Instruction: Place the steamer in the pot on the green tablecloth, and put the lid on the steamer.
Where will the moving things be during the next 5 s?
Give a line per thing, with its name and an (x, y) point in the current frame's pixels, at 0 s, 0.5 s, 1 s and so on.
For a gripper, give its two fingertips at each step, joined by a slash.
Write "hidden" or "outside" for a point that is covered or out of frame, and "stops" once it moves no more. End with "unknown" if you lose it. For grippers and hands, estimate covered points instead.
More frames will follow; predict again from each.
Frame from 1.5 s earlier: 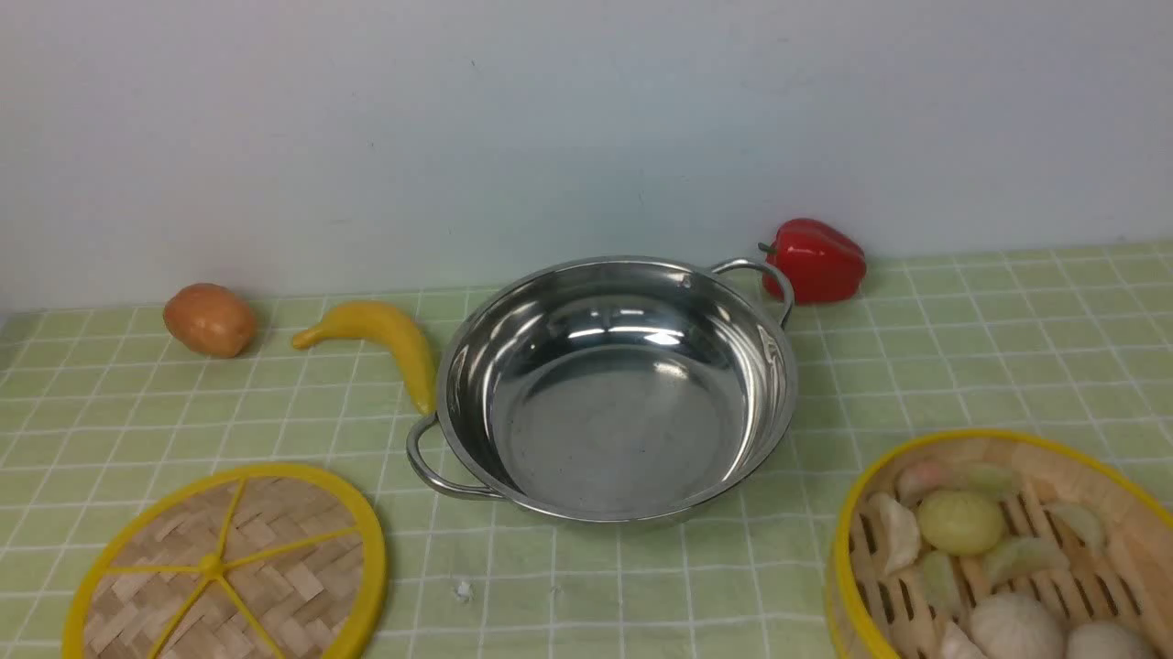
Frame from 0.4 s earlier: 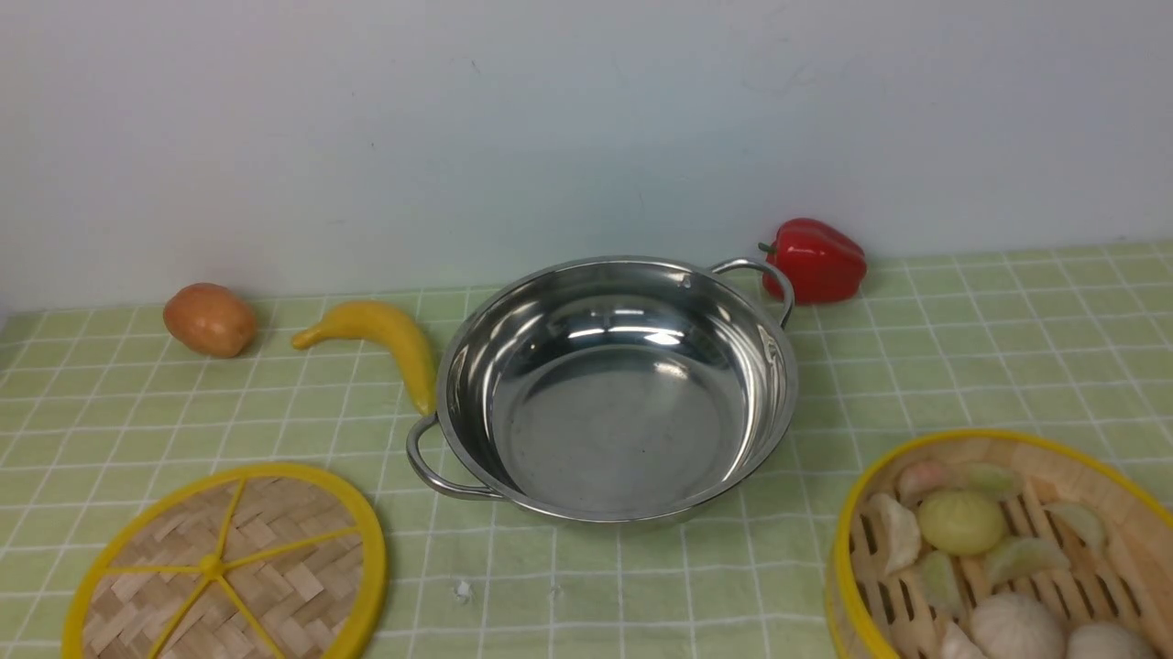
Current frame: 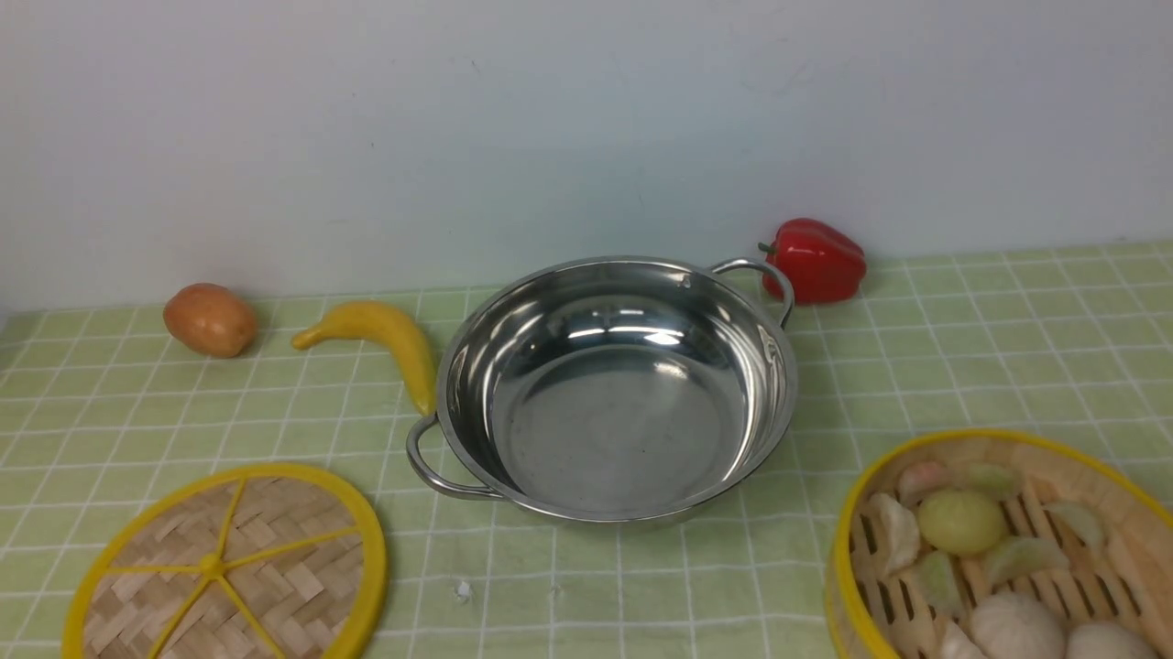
bamboo steamer with dumplings: (1017, 578) (1017, 578) (1017, 578) (1017, 578) (1017, 578) (1027, 565) (990, 422) (779, 297) (627, 335) (623, 366) (619, 392)
robot's right gripper: outside outside outside/(1129, 632) outside/(922, 634) outside/(900, 643) outside (967, 512)/(974, 503) (685, 401)/(687, 390) (632, 474)/(633, 465) (625, 497)/(626, 488) (629, 505)/(632, 472)

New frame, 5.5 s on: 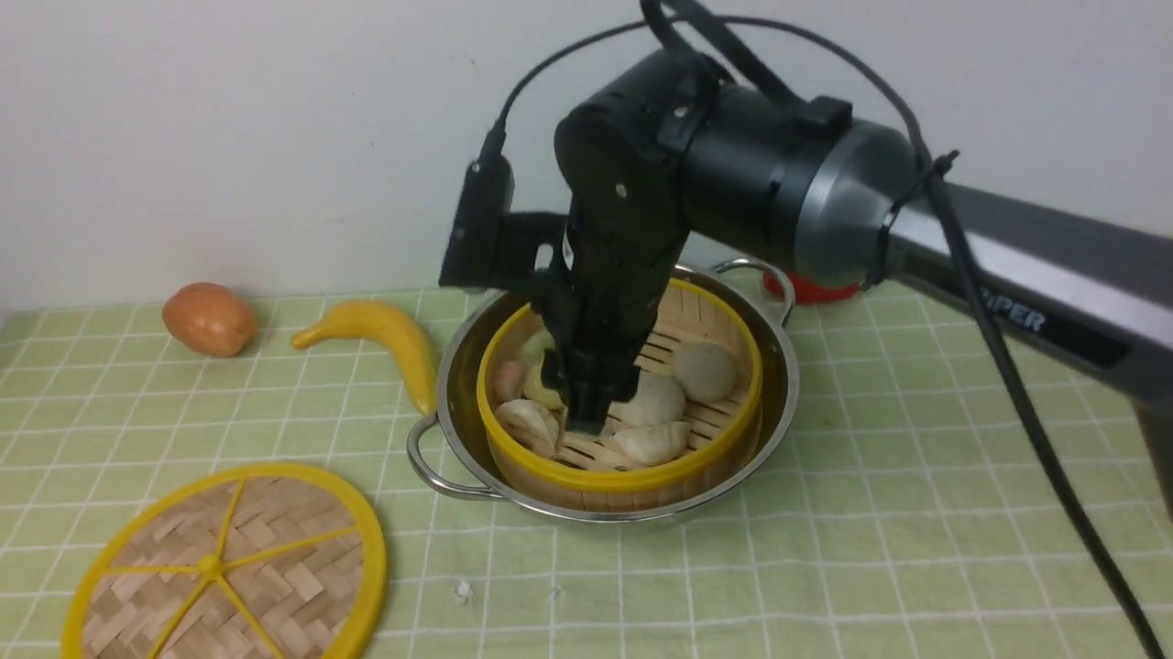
robot's left gripper: outside outside outside outside outside outside outside outside outside (30, 579)/(83, 569) (153, 518)/(193, 515)
robot's right gripper: (578, 393)/(593, 334) (571, 110)/(571, 110) (593, 86)/(596, 84) (1161, 334)/outside outside outside stops

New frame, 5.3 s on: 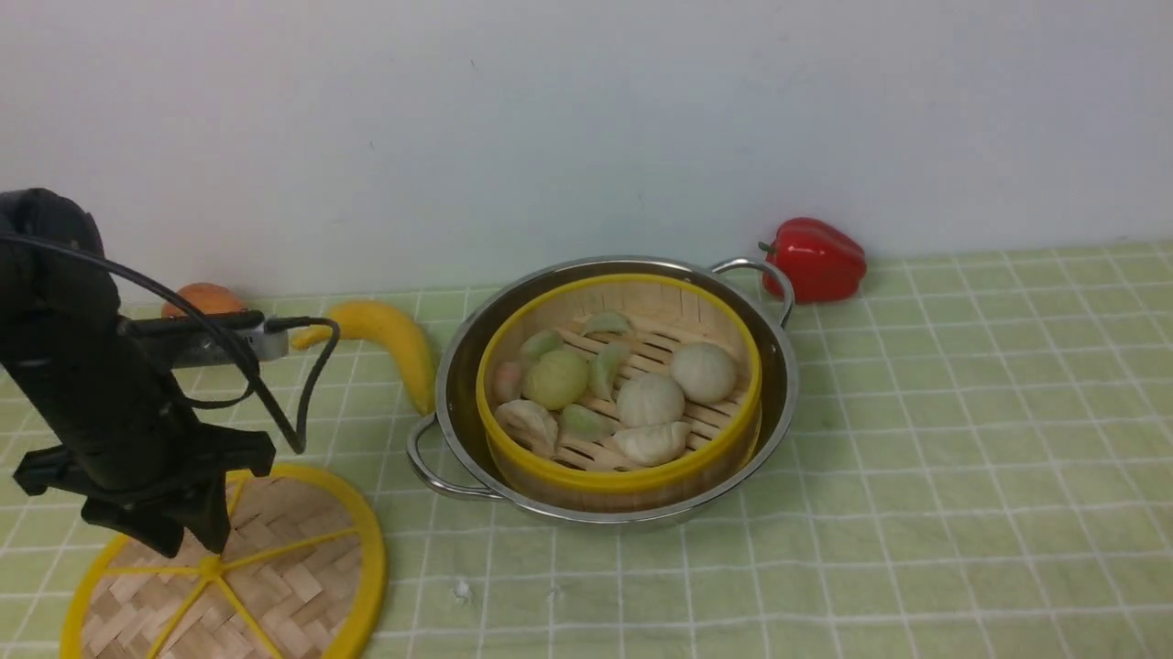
yellow-rimmed woven lid: (225, 582) (221, 575) (217, 569) (235, 289) (581, 297) (594, 329) (610, 339) (612, 326) (610, 349) (612, 361) (616, 375)
robot's left gripper: (180, 536)/(217, 534) (194, 571)/(229, 568) (204, 563)/(221, 561) (201, 255)/(218, 258) (544, 257)/(553, 270) (574, 298)/(583, 310) (591, 291)/(600, 303) (588, 269)/(598, 281) (592, 316)/(601, 326) (599, 314)/(608, 324) (605, 321)/(613, 332)

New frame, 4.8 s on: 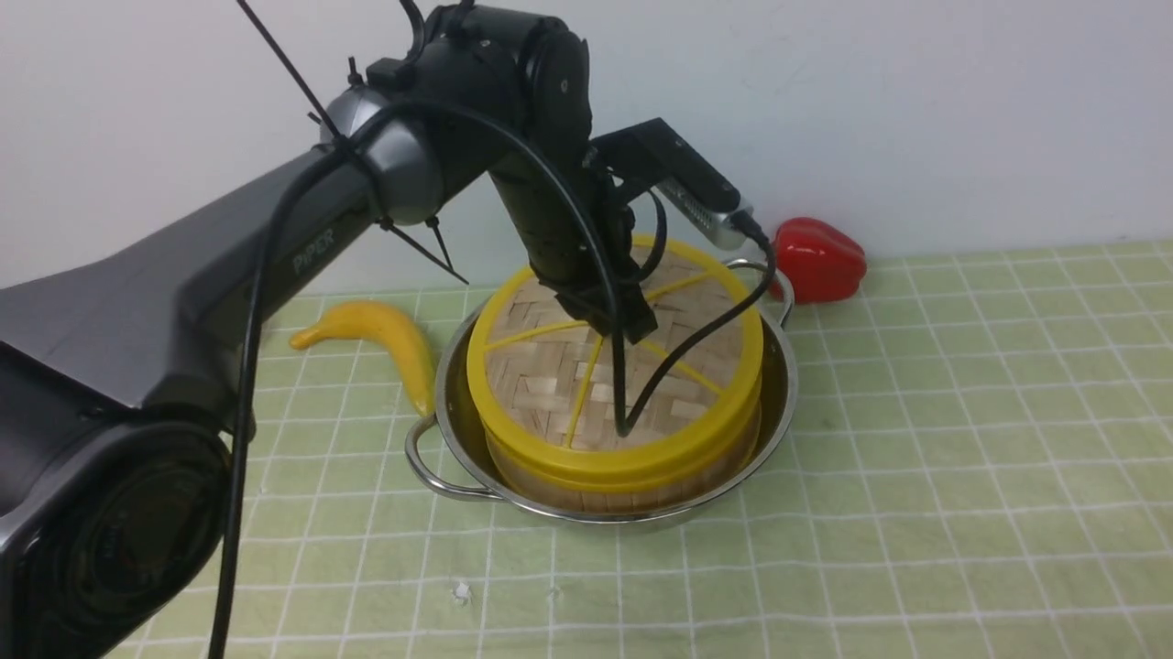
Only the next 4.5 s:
robot's left gripper: (601, 313)/(609, 324) (610, 321)/(618, 332) (574, 196)/(622, 239) outside outside outside/(32, 543) outside outside stops

